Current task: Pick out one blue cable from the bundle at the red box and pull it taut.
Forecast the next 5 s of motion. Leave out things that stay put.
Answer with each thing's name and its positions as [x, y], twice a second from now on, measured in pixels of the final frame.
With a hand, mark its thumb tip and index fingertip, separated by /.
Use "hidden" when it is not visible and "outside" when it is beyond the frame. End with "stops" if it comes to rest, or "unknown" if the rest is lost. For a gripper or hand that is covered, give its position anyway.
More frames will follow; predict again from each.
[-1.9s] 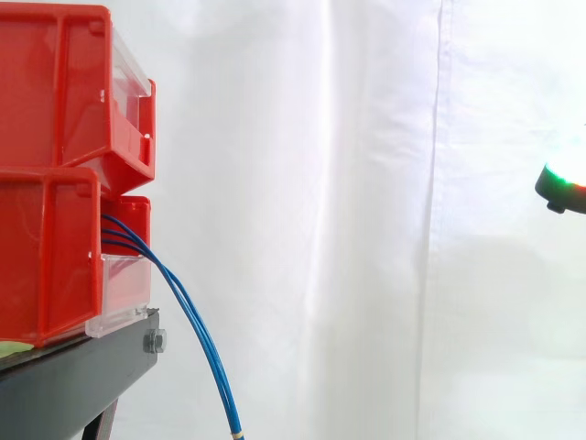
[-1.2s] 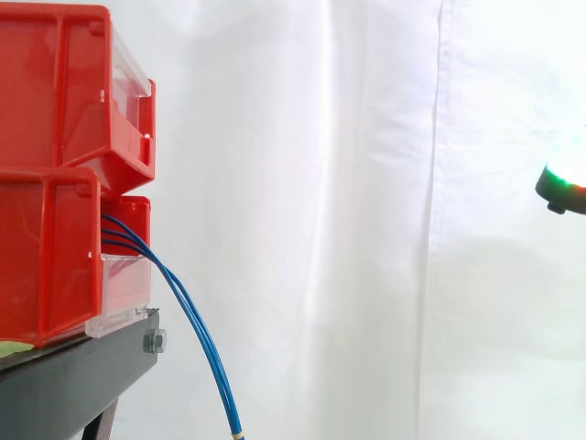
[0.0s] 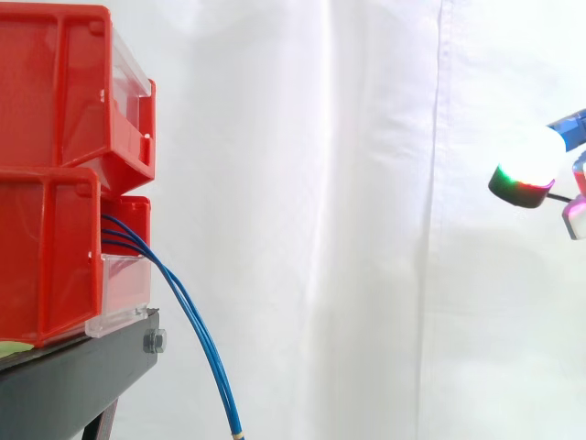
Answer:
five-fingered robot hand: [584, 46]/[535, 150] [584, 82]/[500, 186] [567, 73]/[464, 173] [539, 117]/[444, 207] [515, 183]/[427, 271] [465, 248]/[380, 335] [396, 315]/[311, 397] [311, 352]/[223, 423] [284, 330]/[187, 399] [278, 374]/[178, 427] [278, 389]/[181, 432]

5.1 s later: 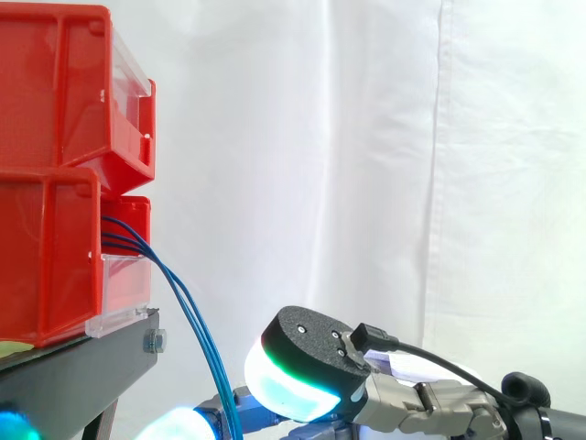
blue cable bundle: [195, 317] [201, 316] [207, 313] [211, 310] [215, 306] [223, 302] [229, 305] [233, 304] [238, 308] [243, 311] [257, 295]
five-fingered robot hand: [278, 392]/[181, 433] [290, 385]/[201, 423] [290, 385]/[212, 416] [286, 382]/[216, 409] [282, 378]/[220, 401] [281, 328]/[219, 374] [271, 337]/[223, 359] [281, 269]/[225, 355] [275, 290]/[229, 349] [269, 310]/[233, 343] [274, 260]/[236, 319]

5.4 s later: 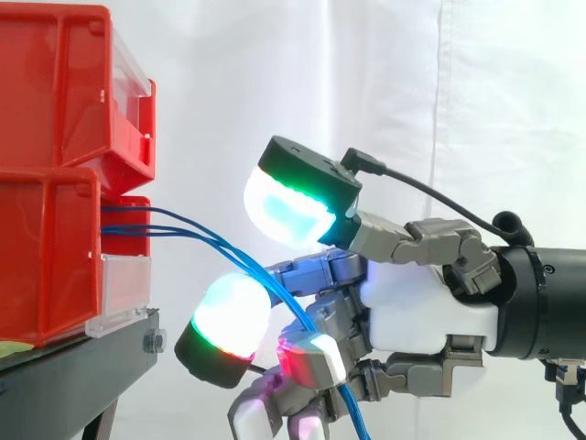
blue cable bundle: [269, 282] [261, 288] [281, 280] [296, 267] [299, 265] [300, 252] [303, 247] [306, 248] [309, 248] stops
five-fingered robot hand: [278, 220]/[238, 300] [272, 257]/[241, 326] [290, 258]/[264, 316] [305, 243]/[282, 291] [309, 245]/[286, 287] [307, 218]/[283, 273] [298, 197]/[279, 263] [302, 222]/[279, 261] [309, 225]/[277, 257] [316, 228]/[276, 252] [320, 225]/[274, 252]

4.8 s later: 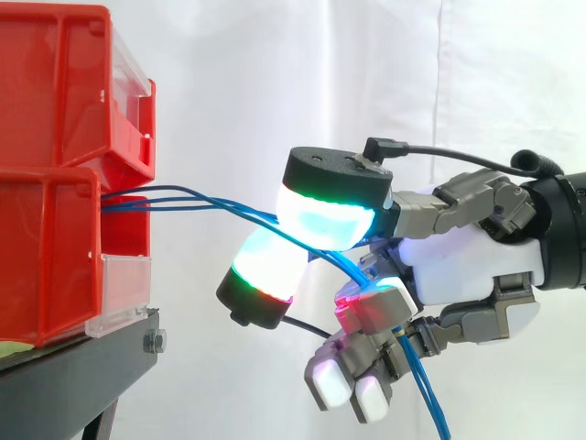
blue cable bundle: [313, 248] [314, 247] [316, 247] [317, 246] [315, 248] [330, 253] [347, 255] [350, 251] [339, 248] [344, 252] [344, 234]
five-fingered robot hand: [320, 229]/[275, 249] [319, 219]/[273, 255] [317, 208]/[272, 260] [316, 198]/[270, 266] [315, 203]/[271, 272] [347, 224]/[308, 296] [387, 240]/[352, 317] [439, 241]/[411, 330] [487, 249]/[475, 351] [526, 264]/[532, 379] [534, 233]/[552, 348]

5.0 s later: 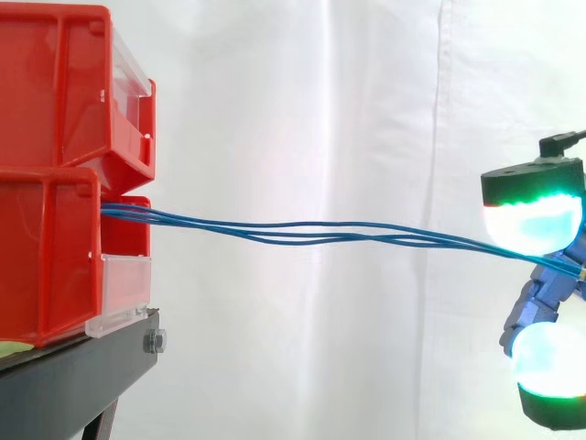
blue cable bundle: [344, 234] [344, 211] [342, 216] [344, 235] [336, 217] [334, 210] [334, 210] [336, 165] [339, 167] [347, 171] [370, 166]
five-fingered robot hand: [534, 233]/[552, 348] [516, 191]/[530, 286] [495, 178]/[495, 243] [484, 178]/[476, 225] [470, 168]/[464, 233] [463, 165]/[460, 224] [457, 165]/[457, 208] [414, 125]/[419, 179] [402, 133]/[400, 178] [402, 138]/[394, 184] [401, 131]/[399, 195]

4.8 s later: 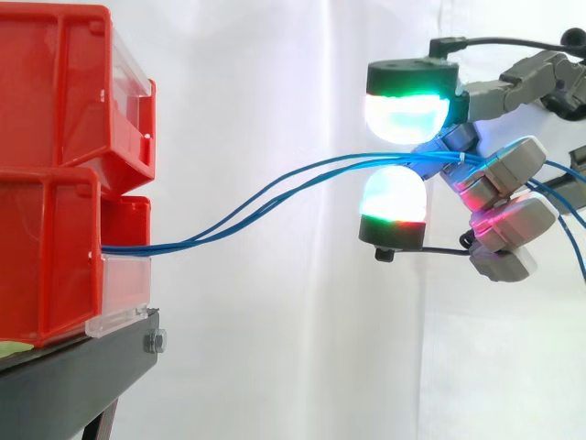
blue cable bundle: [357, 163] [389, 170] [394, 149] [385, 139] [385, 147] [368, 156] [353, 154] [344, 207] [342, 189] [341, 170] [339, 151]
five-fingered robot hand: [405, 126]/[396, 185] [396, 138]/[404, 209] [407, 151]/[403, 186] [404, 137]/[397, 171] [410, 128]/[409, 187] [416, 132]/[412, 184] [420, 122]/[411, 164] [449, 172]/[443, 217] [446, 155]/[437, 199] [443, 138]/[430, 181] [440, 121]/[424, 163]

